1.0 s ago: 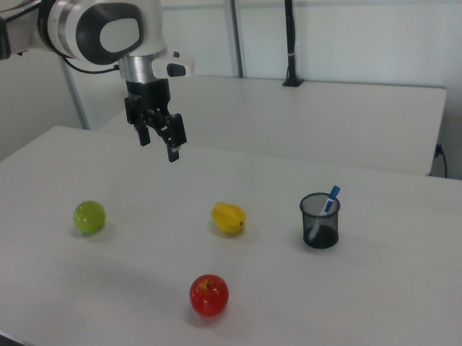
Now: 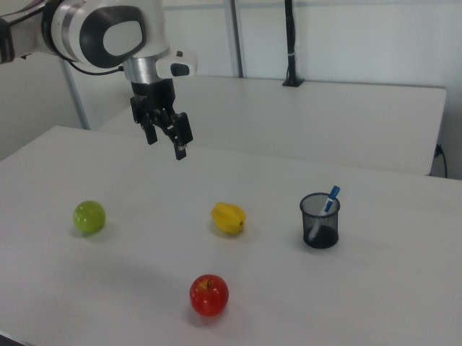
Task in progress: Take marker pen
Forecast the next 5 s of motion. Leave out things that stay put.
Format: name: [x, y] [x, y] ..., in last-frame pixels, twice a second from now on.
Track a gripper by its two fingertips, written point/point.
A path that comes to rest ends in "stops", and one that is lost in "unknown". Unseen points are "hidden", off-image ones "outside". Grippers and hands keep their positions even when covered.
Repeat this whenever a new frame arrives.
blue and white marker pen: [323, 213] [323, 213] [323, 213] [323, 213] [323, 213] [323, 213] [323, 212] [317, 195] [309, 171] [295, 153] [234, 179]
gripper: [182, 159]/[156, 145] [227, 158]/[201, 144] [282, 172]/[257, 157] [325, 177]/[300, 162] [342, 186]/[320, 173] [346, 192]/[330, 183] [342, 191]/[337, 188] [344, 184]/[339, 181] [346, 144]/[341, 141] [312, 129]/[307, 126] [242, 156]/[237, 153]

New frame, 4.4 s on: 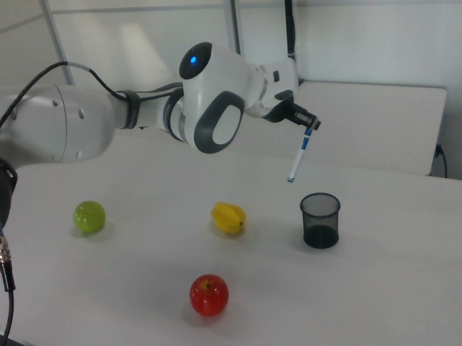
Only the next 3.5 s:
blue and white marker pen: [302, 150] [240, 176] [179, 202] [150, 225] [139, 246] [134, 260] [136, 262] [139, 265]
gripper: [319, 125]/[314, 123] [249, 152]/[244, 149] [195, 184]/[190, 182] [163, 216]/[158, 214] [156, 239]/[151, 237] [159, 244]/[149, 240] [168, 235]/[144, 226] [173, 193]/[145, 182]

